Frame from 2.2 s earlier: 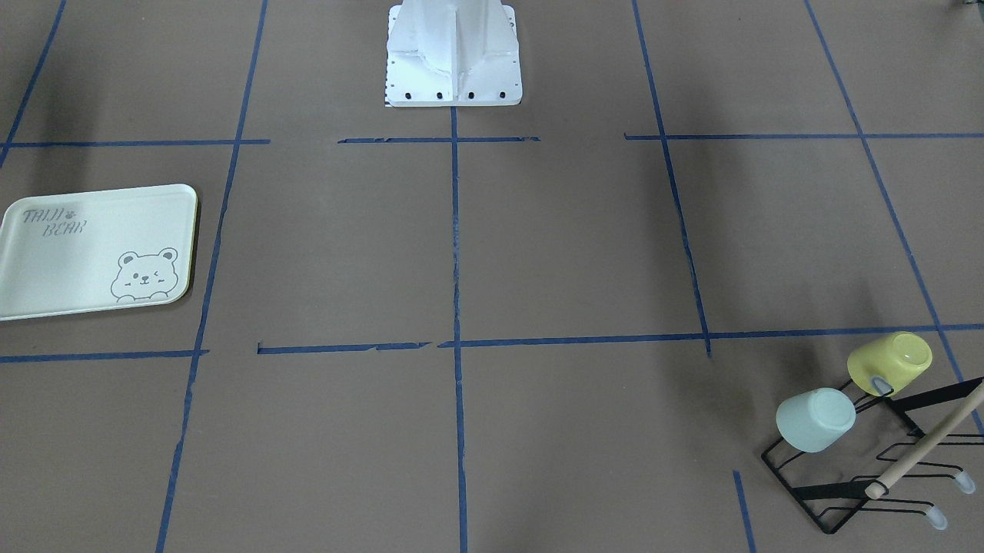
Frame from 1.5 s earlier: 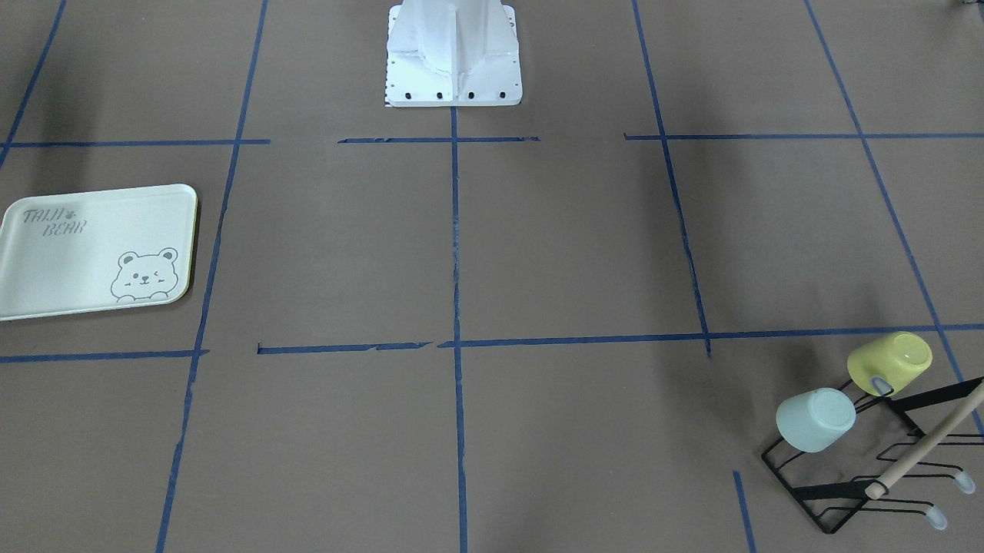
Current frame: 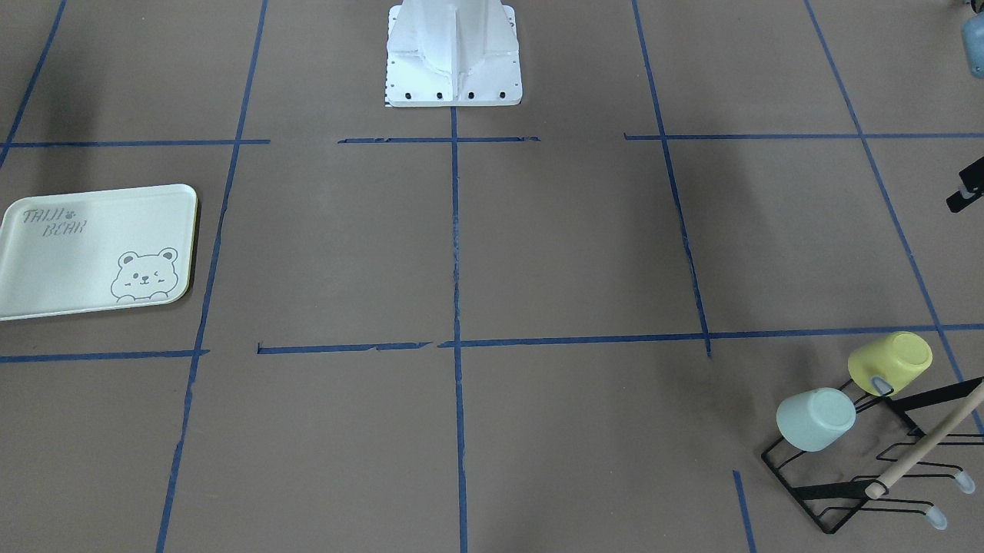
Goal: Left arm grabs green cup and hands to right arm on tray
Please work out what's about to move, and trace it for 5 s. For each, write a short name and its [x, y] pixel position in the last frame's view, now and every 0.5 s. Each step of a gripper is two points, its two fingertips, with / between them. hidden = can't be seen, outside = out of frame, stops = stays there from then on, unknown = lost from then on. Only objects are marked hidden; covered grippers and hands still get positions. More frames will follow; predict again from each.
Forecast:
pale green cup: [815, 419] [815, 419] [815, 419] [815, 419] [815, 420] [816, 421] [807, 414] [729, 351] [651, 287] [575, 222] [509, 156]
robot's left gripper: outside/[953, 207] [917, 275]/[858, 277] [872, 359]/[809, 376] [869, 390]/[805, 408] [860, 408]/[797, 426] [849, 410]/[789, 426] [840, 415]/[795, 425] [878, 358]/[827, 370] [759, 285]/[714, 297] [581, 215]/[545, 221] [467, 138]/[439, 136]
robot's right gripper: outside outside outside outside outside outside outside outside outside [78, 171]/[24, 197] [169, 146]/[130, 175]

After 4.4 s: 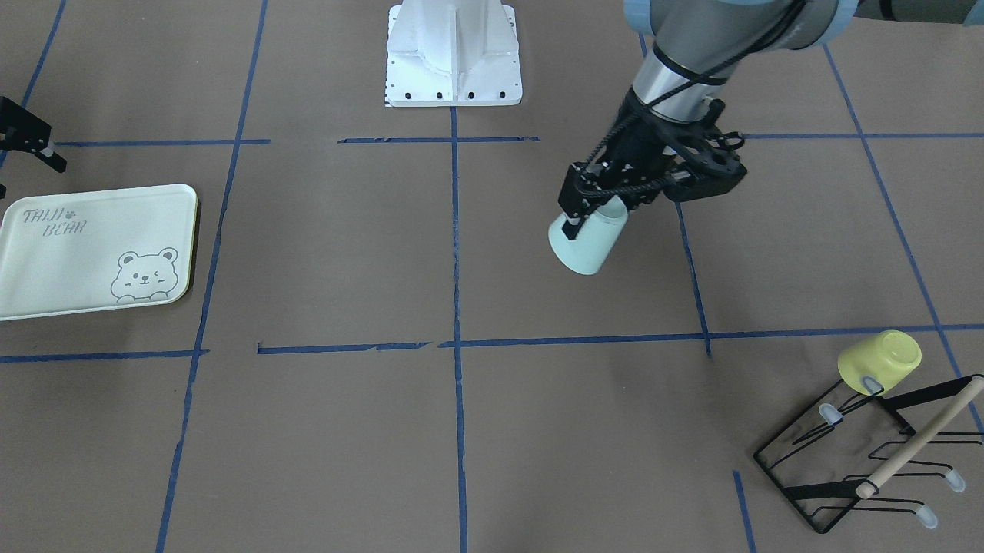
pale green cup: [587, 235] [521, 169] [455, 103] [436, 64] [443, 40] [444, 26] [439, 20] [435, 16] [432, 13] stops
robot's left gripper: [612, 228]/[574, 236] [482, 151]/[452, 151] [447, 95]/[424, 85] [447, 74]/[436, 61] [447, 45]/[445, 30] [444, 22]/[444, 10] [438, 15]/[438, 3] [433, 12]/outside [428, 8]/outside stops
robot's right gripper: [62, 172]/[7, 197] [145, 156]/[101, 184] [240, 77]/[221, 115] [322, 7]/[310, 55] outside outside outside/[392, 5] outside/[396, 8] outside/[409, 3] outside outside

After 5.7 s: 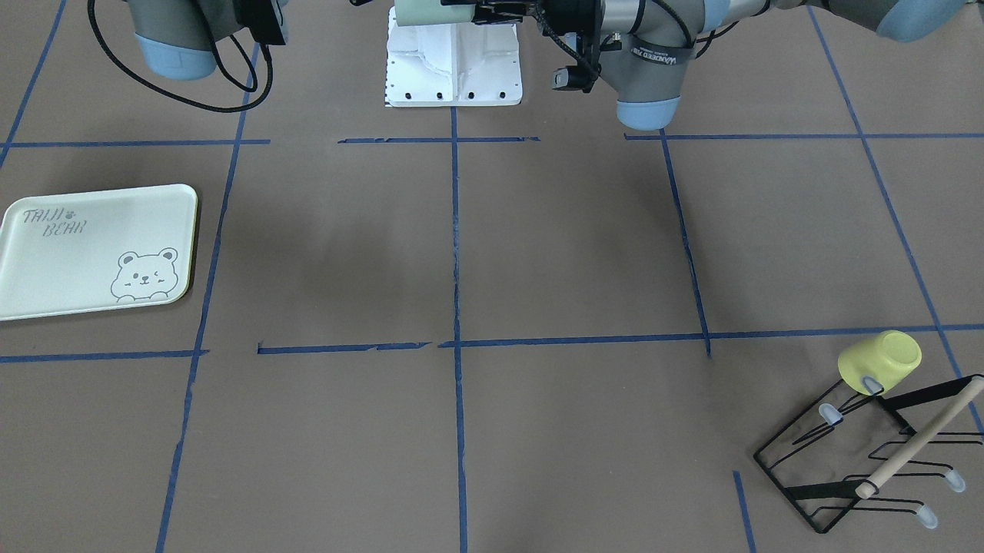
pale green cup: [432, 3] [388, 27] [329, 64] [220, 144] [124, 213] [86, 225] [48, 238] [55, 240] [70, 242] [86, 243] [88, 243]
robot's left gripper: [437, 8]/outside [443, 23]/[446, 5] [456, 44]/[459, 27] [463, 58]/[466, 37] [472, 109]/[465, 87] [506, 176]/[482, 159] [516, 189]/[490, 174] [518, 190]/[491, 176] [524, 197]/[496, 184] [558, 207]/[517, 198] [664, 180]/[608, 173]
robot's right gripper: outside outside [336, 44]/[336, 46] [237, 138]/[237, 139] [118, 219]/[117, 219] [75, 247]/[73, 248] [73, 240]/[71, 240] [89, 245]/[86, 245] [111, 247]/[109, 247] [133, 239]/[99, 243] [81, 196]/[9, 203]

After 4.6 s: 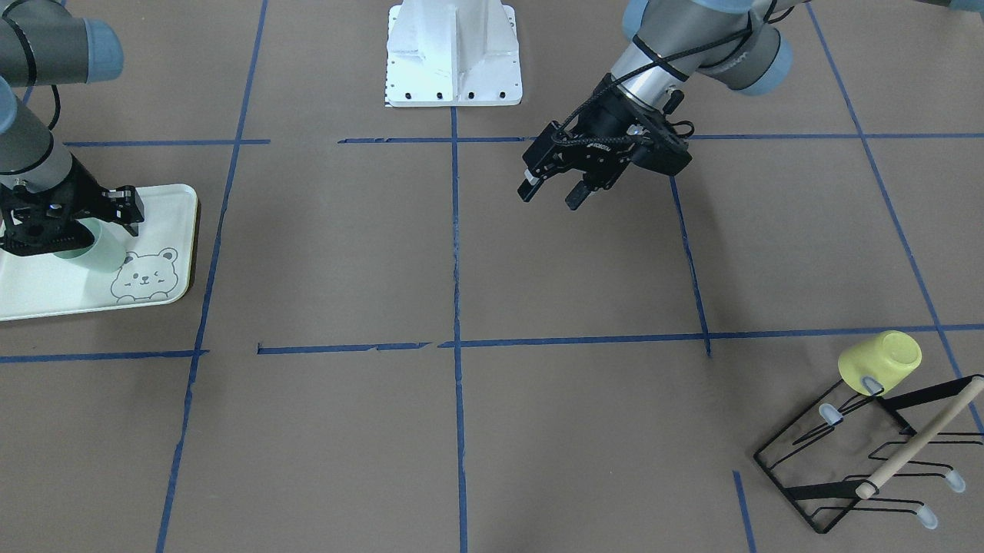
robot's left gripper: [567, 206]/[523, 197] [676, 178]/[619, 171] [808, 173]/[743, 163] [982, 171]/[908, 158] outside/[959, 146] outside/[950, 129] outside/[958, 116] outside/[973, 121] outside/[969, 114] outside/[966, 109] outside/[970, 117]
robot's right gripper: [133, 235]/[94, 241] [71, 192]/outside outside outside outside outside outside stops

